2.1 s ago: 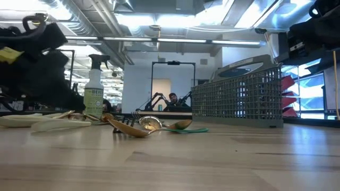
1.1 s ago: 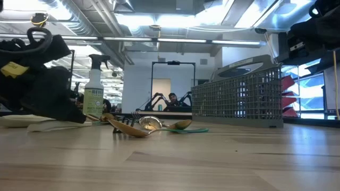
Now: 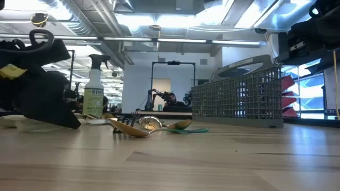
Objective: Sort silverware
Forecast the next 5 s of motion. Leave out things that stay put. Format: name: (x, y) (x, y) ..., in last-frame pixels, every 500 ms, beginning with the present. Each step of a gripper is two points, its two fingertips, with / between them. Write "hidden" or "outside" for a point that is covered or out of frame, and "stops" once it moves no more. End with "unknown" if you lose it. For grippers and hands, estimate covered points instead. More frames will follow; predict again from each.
cream-handled knife: (62, 125) (58, 125) (56, 116) (67, 99) (85, 80) (104, 62) (126, 55) (152, 46) (181, 27) (192, 21) (196, 18)
robot's left gripper: (71, 123)/(79, 126) (70, 127)/(76, 129) (70, 124)/(72, 125) (95, 74)/(97, 73) (116, 52)/(119, 51) (120, 52)/(123, 52) (127, 55)/(130, 55) (166, 42)/(169, 42) (192, 23)/(194, 21) (200, 21)/(201, 19) (207, 10)/(208, 8)
robot's right gripper: (294, 28)/(294, 28) (294, 28)/(294, 28) (294, 28)/(294, 28) (294, 28)/(294, 28) (294, 30)/(294, 30) (294, 33)/(294, 33) (294, 32)/(294, 32) (294, 33)/(294, 33) (282, 6)/(282, 6) (270, 2)/(270, 2) (227, 2)/(227, 2)

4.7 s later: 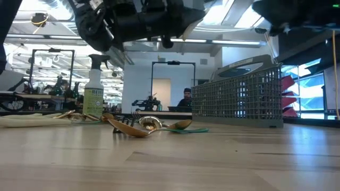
cream-handled knife: (194, 20) (198, 16) (200, 13) (200, 13) (203, 12) (205, 13) (205, 13) (205, 16) (205, 18) (203, 21) (204, 36)
robot's left gripper: (204, 16)/(205, 14) (207, 9)/(209, 7) (208, 8)/(209, 6) (208, 8)/(209, 6) (208, 9)/(209, 7) (209, 14)/(210, 12) (209, 14)/(210, 12) (209, 16)/(210, 13) (210, 18)/(211, 16) (204, 23)/(205, 22) (215, 41)/(217, 40)
robot's right gripper: (251, 6)/(251, 6) (212, 4)/(212, 4) (207, 15)/(207, 15) (209, 14)/(209, 14) (209, 8)/(209, 8) (210, 0)/(210, 0) outside outside (206, 1)/(206, 1) (239, 21)/(239, 21) (260, 21)/(260, 21)

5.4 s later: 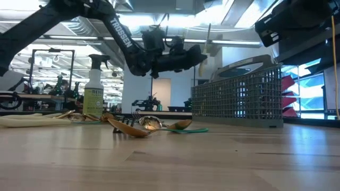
cream-handled knife: (205, 50) (207, 52) (203, 77) (154, 107) (122, 117) (118, 118) (118, 118) (117, 118) (117, 118) (137, 103) (189, 58)
robot's left gripper: (206, 57)/(207, 56) (207, 59)/(208, 59) (205, 60)/(208, 59) (207, 63)/(211, 61) (189, 78)/(190, 78) (148, 93)/(148, 94) (129, 109)/(127, 112) (122, 121)/(120, 123) (120, 123)/(120, 123) (144, 105)/(145, 105) (193, 45)/(193, 44)
robot's right gripper: (267, 26)/(267, 26) (258, 19)/(258, 19) (258, 19)/(258, 19) (258, 17)/(258, 17) (257, 31)/(257, 31) (251, 32)/(251, 32) (251, 32)/(251, 32) (251, 32)/(251, 32) (251, 32)/(251, 32) (252, 33)/(252, 33) (258, 43)/(258, 43)

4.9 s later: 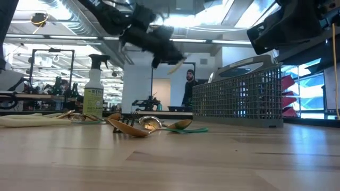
cream-handled knife: (181, 63) (213, 47) (211, 62) (213, 78) (212, 90) stops
cream-handled knife: (42, 122) (42, 122) (42, 122) (42, 122) (42, 122) (42, 122) (42, 122) (42, 122) (42, 122) (48, 113) (106, 57)
gold spoon with green handle: (154, 129) (154, 129) (154, 129) (154, 129) (154, 129) (154, 129) (154, 129) (154, 129) (154, 129) (155, 131) (160, 134)
dark metal fork: (139, 127) (139, 127) (139, 127) (139, 127) (139, 127) (139, 127) (139, 127) (139, 127) (139, 127) (142, 128) (146, 131)
robot's left gripper: (186, 58)/(187, 57) (217, 50)/(218, 49) (211, 64)/(212, 64) (208, 72)/(212, 69) (215, 54)/(220, 48) (177, 4)/outside (107, 83)/(106, 77) (59, 116)/(56, 114) (54, 129)/(52, 130) (56, 124)/(55, 124) (133, 47)/(133, 47)
robot's right gripper: (258, 43)/(258, 43) (259, 40)/(259, 40) (258, 39)/(258, 39) (257, 38)/(257, 38) (258, 40)/(258, 40) (260, 49)/(260, 49) (252, 49)/(252, 49) (244, 63)/(244, 63) (244, 60)/(244, 60) (243, 58)/(243, 58) (252, 54)/(252, 54)

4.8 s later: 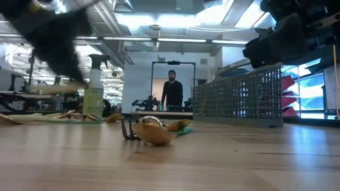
cream-handled knife: (65, 88) (167, 11) (194, 35) (208, 59) (204, 73) (205, 74) (205, 76) (207, 83) (208, 89) stops
robot's left gripper: (93, 83)/(93, 82) (167, 17)/(167, 16) (203, 38)/(203, 37) (208, 64)/(209, 63) (206, 66)/(207, 65) (206, 66)/(207, 65) (205, 67)/(206, 67) (202, 69)/(208, 66) (203, 68)/(210, 64) (215, 7)/(221, 0) (149, 37)/(141, 24)
robot's right gripper: (244, 54)/(244, 54) (259, 55)/(259, 55) (259, 56)/(259, 56) (259, 58)/(259, 58) (259, 58)/(259, 58) (259, 57)/(259, 57) (259, 57)/(259, 57) (259, 57)/(259, 57) (260, 59)/(260, 59) stops

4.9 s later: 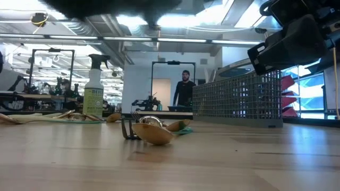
cream-handled knife: (45, 119) (45, 119) (45, 119) (45, 119) (45, 119) (52, 117) (64, 115) (66, 119) (68, 123) (66, 123) (65, 123)
robot's left gripper: (178, 7)/outside (85, 92)/(82, 82) (54, 108)/(55, 109) (42, 116)/(41, 119) (38, 121)/(35, 125) (38, 123)/(37, 124) (98, 65)/(98, 65) (89, 91)/(89, 90) (80, 119)/(81, 123) (75, 127)/(75, 129) (72, 129)/(71, 130)

